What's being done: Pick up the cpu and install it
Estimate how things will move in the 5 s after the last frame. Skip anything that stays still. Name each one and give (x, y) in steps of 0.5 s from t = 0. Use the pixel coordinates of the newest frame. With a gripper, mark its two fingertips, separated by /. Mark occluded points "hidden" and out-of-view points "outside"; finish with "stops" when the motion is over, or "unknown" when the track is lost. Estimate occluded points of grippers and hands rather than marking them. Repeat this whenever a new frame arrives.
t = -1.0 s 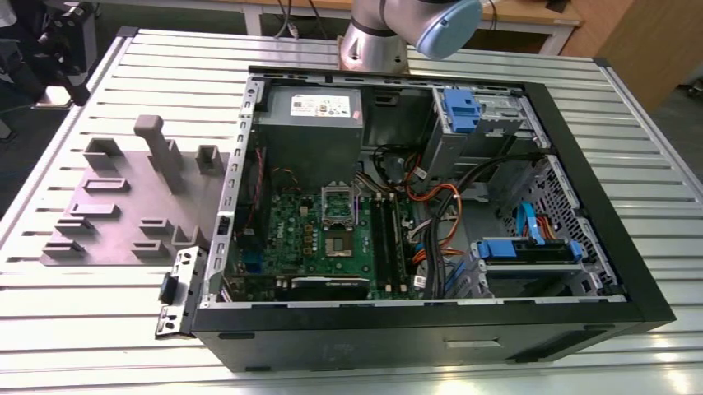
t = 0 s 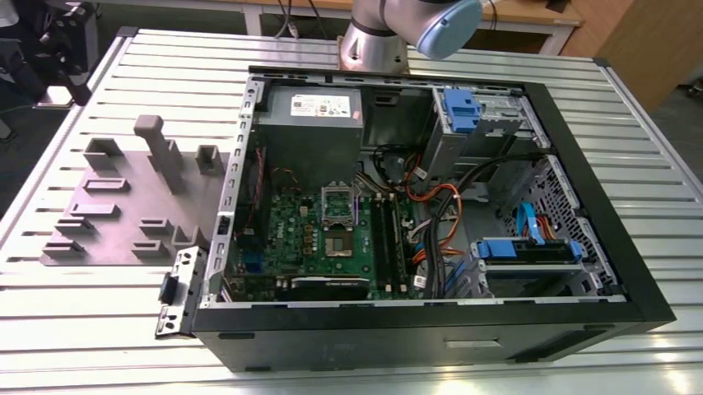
square silver CPU: (56, 97) (57, 97) (58, 97) (59, 97) (60, 97) (74, 97) (86, 97) (89, 97) stops
gripper: (86, 109)/(49, 108) (88, 109)/(51, 108) (89, 109)/(52, 108) (90, 109)/(53, 108) (91, 109)/(54, 108) (112, 109)/(75, 109) (117, 109)/(80, 109) stops

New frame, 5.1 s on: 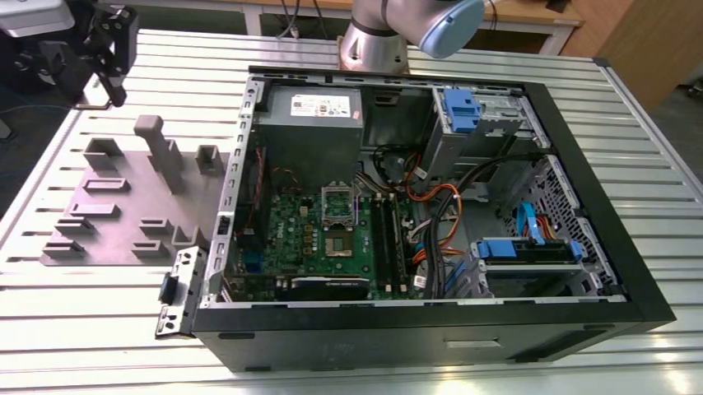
square silver CPU: (93, 97) (97, 97) (100, 97) (102, 97) (103, 97) (105, 97) stops
gripper: (122, 110)/(85, 109) (125, 110)/(89, 109) (128, 110)/(91, 109) (129, 110)/(93, 109) (131, 110)/(95, 109) (132, 110)/(96, 109) (133, 110)/(97, 109) stops

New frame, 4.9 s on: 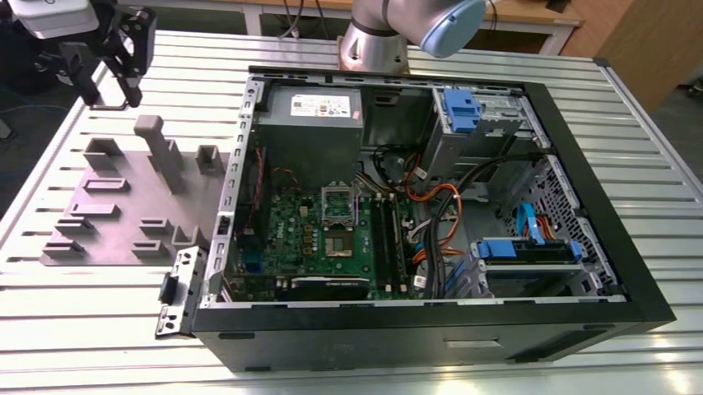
square silver CPU: (110, 98) (111, 98) (112, 98) (113, 98) (114, 98) (115, 98) (118, 98) (121, 98) (125, 98) stops
gripper: (138, 110)/(101, 109) (139, 110)/(102, 109) (140, 110)/(104, 109) (141, 110)/(105, 109) (142, 110)/(106, 109) (143, 110)/(107, 109) (145, 110)/(108, 109) (148, 110)/(112, 109) (151, 110)/(115, 109) (155, 110)/(119, 109) (156, 110)/(121, 109)

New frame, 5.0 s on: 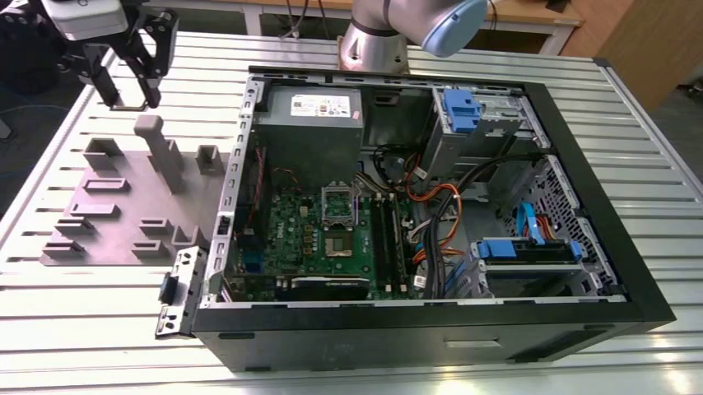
square silver CPU: (129, 98) (131, 98) (133, 98) (135, 98) (137, 99) (140, 99) (143, 99) (145, 99) (149, 99) (152, 99) (155, 100)
gripper: (156, 110)/(121, 109) (159, 110)/(122, 109) (160, 110)/(125, 109) (162, 110)/(127, 110) (164, 110)/(128, 110) (167, 110)/(131, 110) (169, 110)/(133, 110) (171, 110)/(136, 110) (174, 110)/(139, 110) (179, 111)/(143, 110) (181, 111)/(145, 110)

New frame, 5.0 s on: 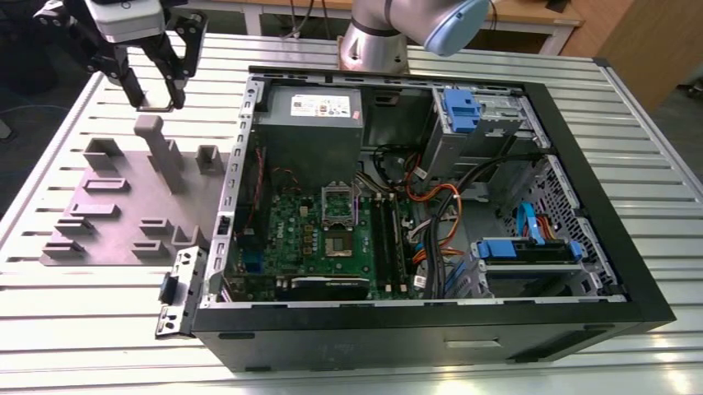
square silver CPU: (155, 100) (157, 100) (160, 100) (162, 100) (164, 101) (166, 101) (168, 102) (169, 102) (173, 102) (178, 102) (182, 102)
gripper: (181, 111)/(145, 110) (183, 111)/(148, 110) (185, 111)/(150, 110) (187, 111)/(152, 110) (189, 111)/(154, 111) (189, 112)/(154, 111) (191, 112)/(156, 111) (194, 112)/(159, 111) (199, 112)/(163, 111) (203, 112)/(168, 111) (209, 112)/(174, 111)

